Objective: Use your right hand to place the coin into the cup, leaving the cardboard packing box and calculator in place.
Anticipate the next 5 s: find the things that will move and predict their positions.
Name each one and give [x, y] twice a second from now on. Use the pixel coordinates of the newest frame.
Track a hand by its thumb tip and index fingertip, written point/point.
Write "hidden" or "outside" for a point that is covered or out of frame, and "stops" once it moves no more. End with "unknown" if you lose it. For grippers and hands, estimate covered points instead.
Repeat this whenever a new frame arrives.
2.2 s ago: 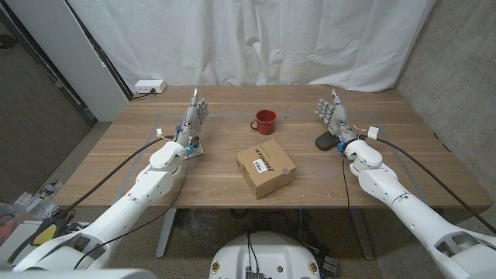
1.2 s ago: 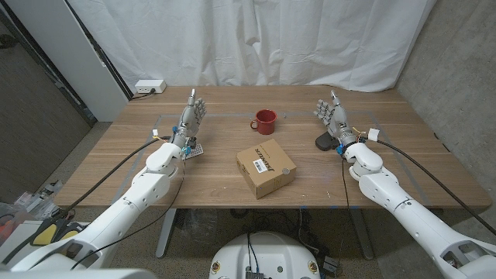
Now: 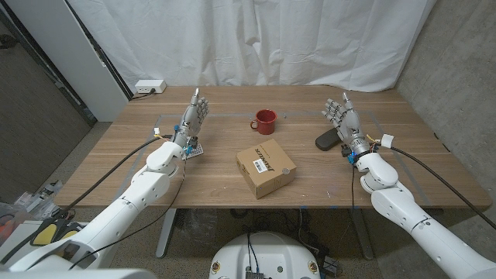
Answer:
left robot hand: [198, 88]/[203, 98] [200, 88]/[205, 98] [199, 91]/[204, 99] [199, 90]/[203, 99] [198, 89]/[202, 98] [198, 89]/[202, 98] [201, 89]/[204, 97] [205, 87]/[207, 96] [208, 87]/[209, 95] stops
right robot hand: [344, 93]/[329, 99] [348, 95]/[330, 100] [351, 95]/[332, 98] [356, 95]/[335, 98] [358, 98]/[336, 99] [359, 101]/[337, 101] [361, 102]/[338, 102] [364, 105]/[340, 103] [366, 108]/[341, 106] [363, 112]/[339, 108] [357, 118]/[336, 112]

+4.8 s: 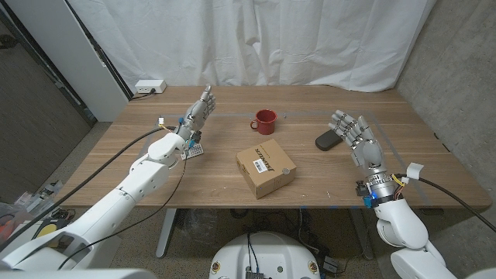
right robot hand: [360, 117]/[336, 111] [351, 120]/[335, 114] [343, 124]/[335, 117] [335, 129]/[335, 120] [331, 139]/[332, 123] [326, 147]/[328, 127] [319, 153]/[324, 131] [314, 157]/[319, 135] [310, 162]/[314, 140] [305, 166]/[308, 144] [305, 170]/[305, 149]

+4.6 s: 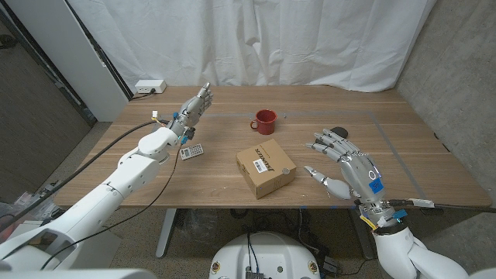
right robot hand: [305, 167]/[307, 145] [305, 171]/[304, 150] [303, 174]/[302, 155] [301, 176]/[300, 159] [298, 177]/[297, 162] [297, 177]/[297, 163] [295, 177]/[297, 164] [294, 177]/[296, 165] [291, 179]/[293, 165] stops

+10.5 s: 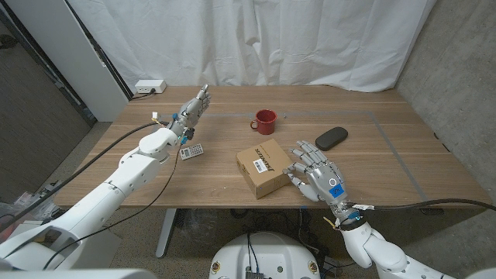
silver coin: [286, 170] [287, 168] [286, 164] [288, 157] [292, 152] [293, 144] [293, 135] [291, 126] [289, 119] [286, 115] [284, 110]
left robot hand: [207, 85]/[208, 93] [205, 84]/[207, 92] [203, 82]/[205, 91] [201, 78]/[203, 87] [198, 77]/[200, 87] [196, 77]/[198, 87] [195, 76]/[198, 87] [194, 77]/[197, 87] [193, 78]/[195, 88] [190, 79]/[193, 88] [188, 78]/[191, 88]
right robot hand: [288, 173]/[286, 170] [289, 171]/[287, 168] [288, 165]/[288, 163] [290, 159]/[290, 156] [293, 153]/[293, 150] [295, 145]/[295, 142] [294, 136]/[295, 133] [293, 128]/[293, 125] [291, 120]/[291, 117] [289, 116]/[288, 113] [286, 112]/[285, 109]

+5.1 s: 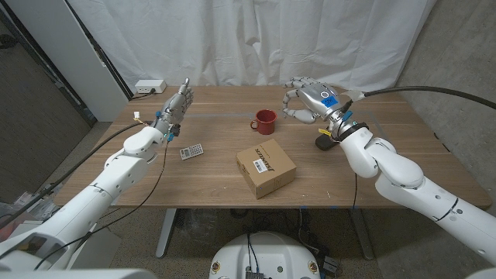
silver coin: [284, 109] [280, 105] [275, 101] [270, 97] [267, 96] [264, 97] [262, 98] [262, 101] [262, 105] [265, 109] [267, 112]
left robot hand: [188, 78]/[191, 88] [187, 81]/[190, 90] [183, 81]/[186, 90] [180, 80]/[184, 90] [179, 79]/[183, 89] [177, 79]/[181, 89] [175, 80]/[179, 90] stops
right robot hand: [285, 111]/[284, 108] [281, 106]/[281, 104] [276, 102]/[275, 100] [271, 98]/[271, 96] [268, 97]/[268, 95] [265, 98]/[265, 95] [264, 98]/[263, 96] [263, 101]/[262, 99] [264, 105]/[263, 103] [266, 109]/[265, 107] [268, 112]/[267, 109]

